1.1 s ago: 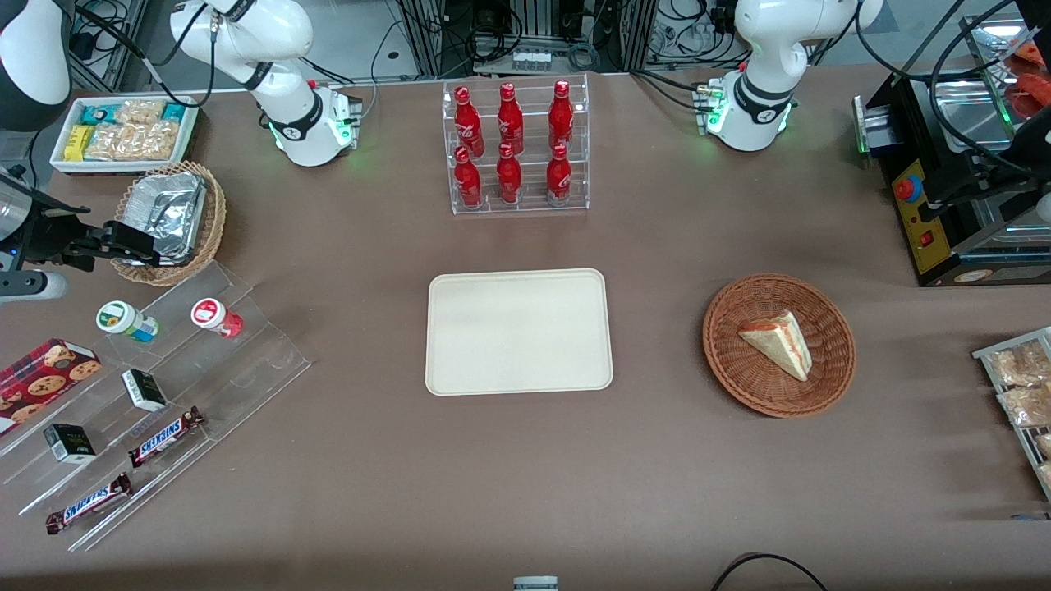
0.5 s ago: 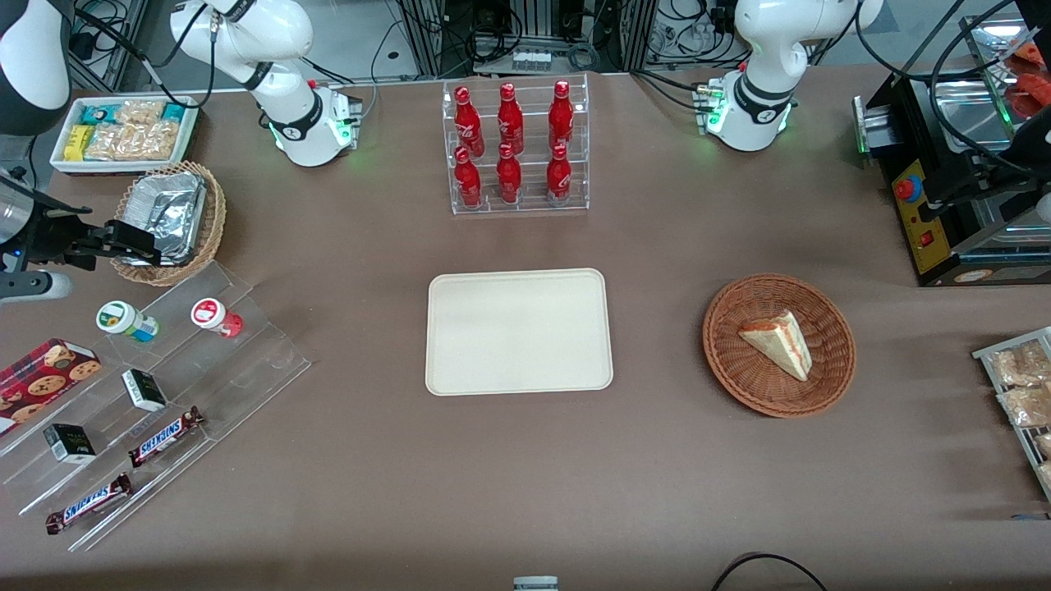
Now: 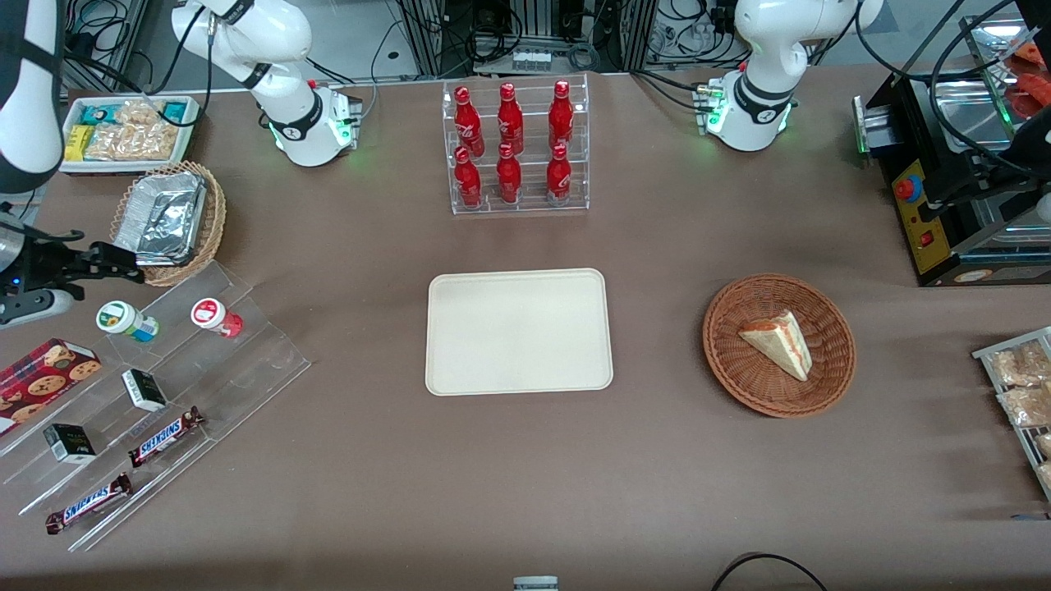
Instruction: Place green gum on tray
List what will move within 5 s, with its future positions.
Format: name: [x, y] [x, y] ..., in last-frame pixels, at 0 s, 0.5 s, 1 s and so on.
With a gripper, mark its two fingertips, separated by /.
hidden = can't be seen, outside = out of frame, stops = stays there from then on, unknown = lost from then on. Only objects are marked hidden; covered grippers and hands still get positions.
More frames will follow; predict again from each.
green gum bottle with white lid: [126, 320] [126, 320] [126, 320] [126, 320] [126, 320] [126, 320] [149, 321] [198, 324] [227, 325] hidden hidden
gripper: [86, 293]/[141, 278] [68, 313]/[116, 280] [78, 324]/[123, 289] [93, 330]/[137, 297] [98, 334]/[141, 301] [111, 332]/[137, 310] [106, 331]/[132, 308] [146, 334]/[174, 312] [257, 327]/[285, 310] [364, 319]/[394, 308] [448, 319]/[478, 316]

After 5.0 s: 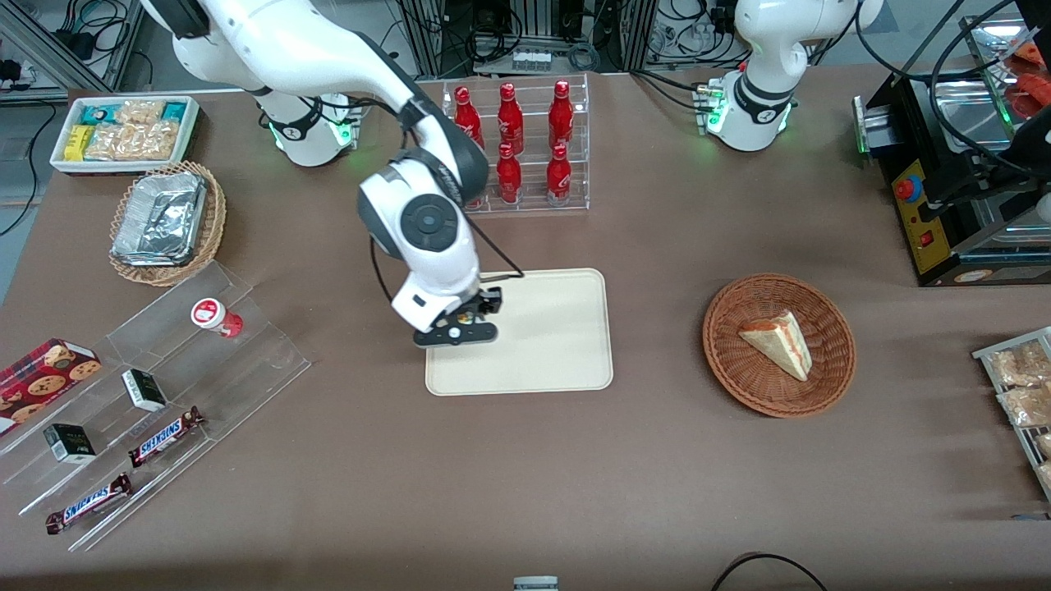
gripper: [451, 319]/[481, 317] [493, 326]/[521, 326] [497, 331]/[524, 331] [499, 335]/[526, 336] [492, 336]/[535, 337] [495, 336]/[539, 335] [476, 317]/[522, 312] [423, 303]/[473, 293] [323, 330]/[376, 315] [226, 333]/[280, 325] [160, 304]/[215, 298]

